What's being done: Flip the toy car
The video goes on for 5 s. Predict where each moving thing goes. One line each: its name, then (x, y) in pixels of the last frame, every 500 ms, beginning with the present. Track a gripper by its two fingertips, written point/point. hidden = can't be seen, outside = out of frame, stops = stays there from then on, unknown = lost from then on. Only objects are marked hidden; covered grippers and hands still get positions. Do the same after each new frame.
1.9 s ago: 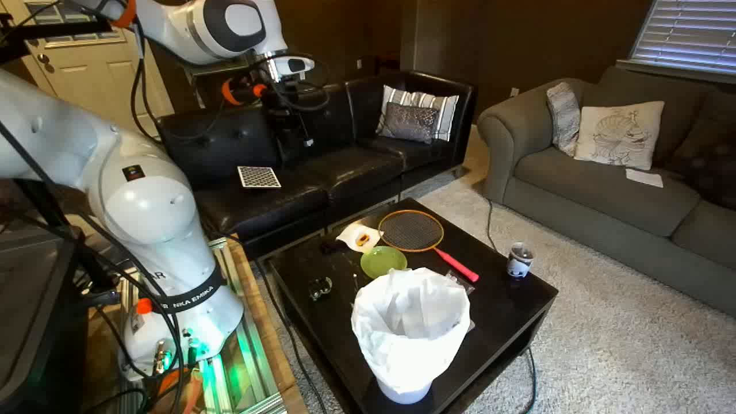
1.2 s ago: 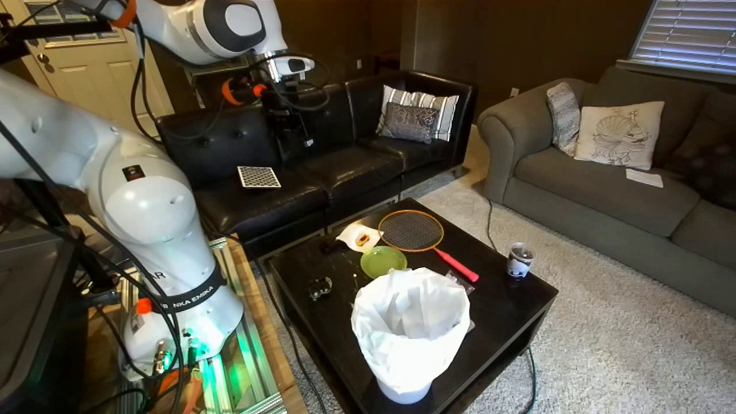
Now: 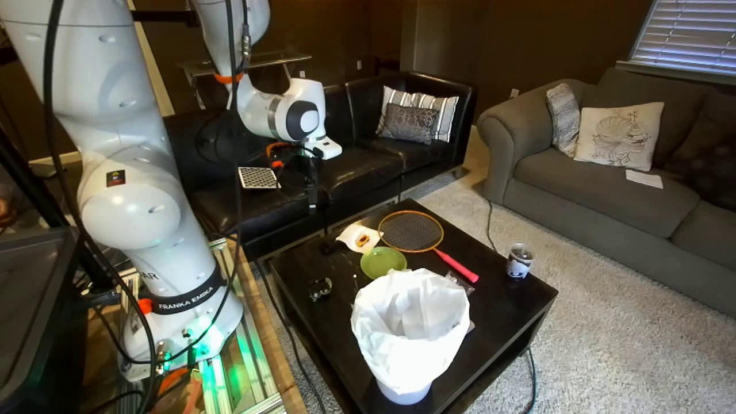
gripper: (314, 213)/(312, 199) (314, 216)/(313, 203) (318, 241)/(322, 224) (313, 260)/(322, 242) (316, 263)/(325, 246) (317, 266)/(326, 249) (322, 280)/(331, 264) (322, 284)/(330, 268) (327, 285)/(334, 269) (328, 290)/(334, 274) (331, 294)/(336, 279)

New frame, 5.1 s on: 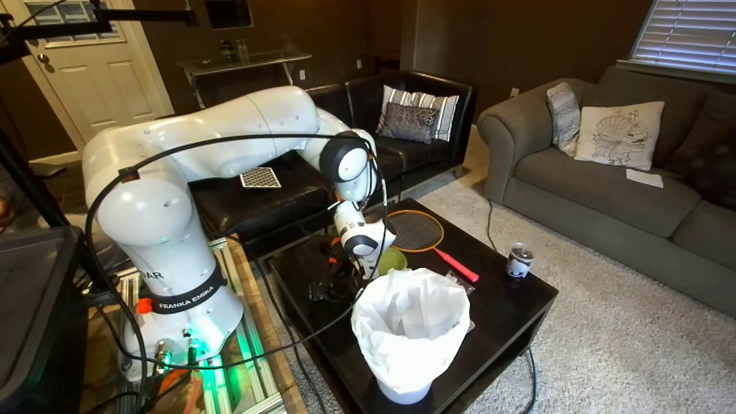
small black and green toy car: (319, 291) (318, 291) (317, 295) (318, 296) (321, 297) (324, 295) (328, 287) (324, 279) (313, 276) stops
gripper: (331, 296)/(336, 280) (330, 296)/(334, 280) (330, 301)/(333, 285) (331, 298)/(332, 290) (332, 296)/(332, 295) (333, 293)/(333, 293) (339, 284)/(339, 283) (337, 282)/(341, 274) (332, 285)/(340, 266) (317, 281)/(322, 261) (314, 291)/(316, 274)

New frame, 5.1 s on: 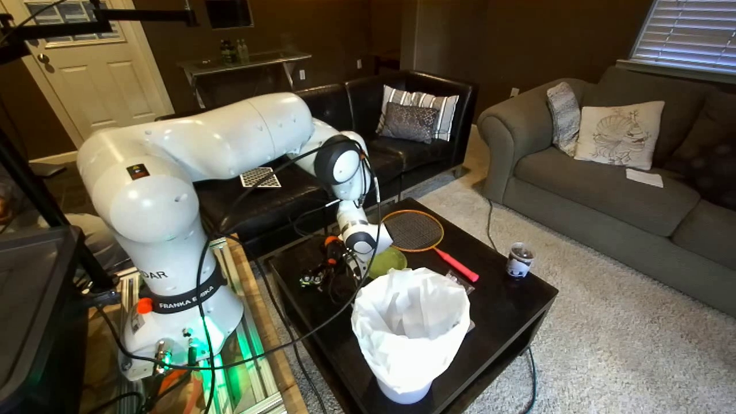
small black and green toy car: (312, 278) (313, 280) (312, 281) (313, 280) (318, 273) (321, 267) stops
gripper: (315, 292)/(316, 275) (324, 299)/(324, 284) (323, 300)/(323, 287) (324, 300)/(324, 286) (327, 292)/(329, 278) (329, 285)/(332, 270) (333, 282)/(337, 265) (333, 277)/(338, 259) (327, 277)/(331, 257) stops

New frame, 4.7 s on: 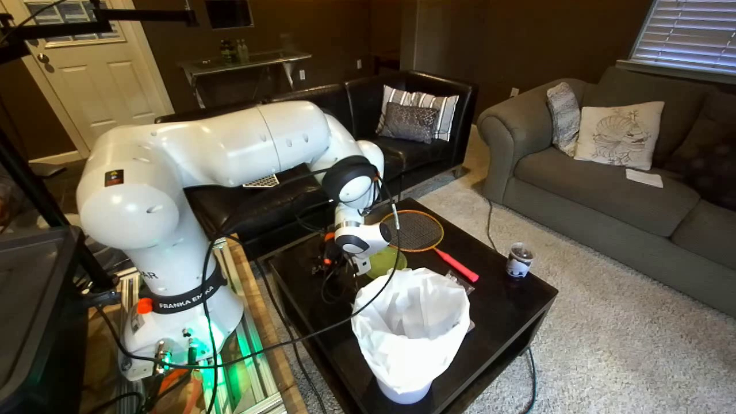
small black and green toy car: (321, 265) (321, 265) (321, 265) (318, 266) (315, 267) (311, 266) (306, 269) (304, 274) (308, 280) (317, 281) (327, 285)
gripper: (323, 279)/(327, 260) (323, 277)/(327, 259) (322, 275)/(326, 258) (322, 275)/(325, 261) (322, 272)/(324, 265) (317, 273)/(320, 268) (310, 272)/(314, 270) (310, 278)/(314, 279) (315, 282)/(319, 285) (324, 283)/(328, 284) (335, 287)/(340, 287)

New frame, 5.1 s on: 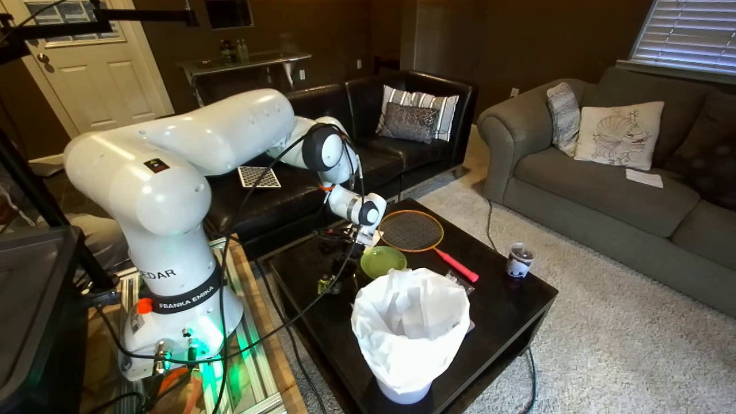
gripper: (335, 287)/(340, 288) (335, 285)/(342, 286) (334, 281)/(347, 282) (338, 282)/(347, 278) (343, 287)/(347, 279) (342, 290)/(346, 276) (331, 287)/(335, 271) (332, 291)/(336, 275) (335, 297)/(337, 281) stops

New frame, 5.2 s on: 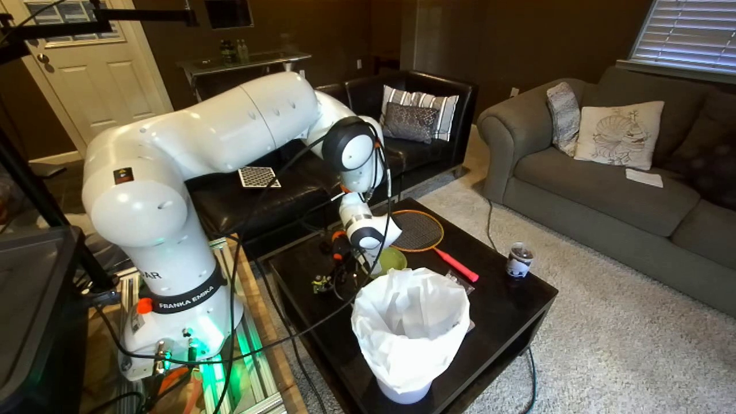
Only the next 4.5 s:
small black and green toy car: (322, 284) (318, 280) (322, 283) (324, 287) (324, 290) (324, 290) (326, 291) (335, 299) (344, 308) (344, 308)
gripper: (328, 288)/(329, 282) (322, 280)/(324, 276) (327, 282)/(329, 281) (328, 286)/(331, 286) (328, 286)/(331, 288) (329, 287)/(332, 288) (329, 288)/(333, 288) (328, 286)/(336, 287) (329, 283)/(340, 285) (339, 289)/(350, 290)

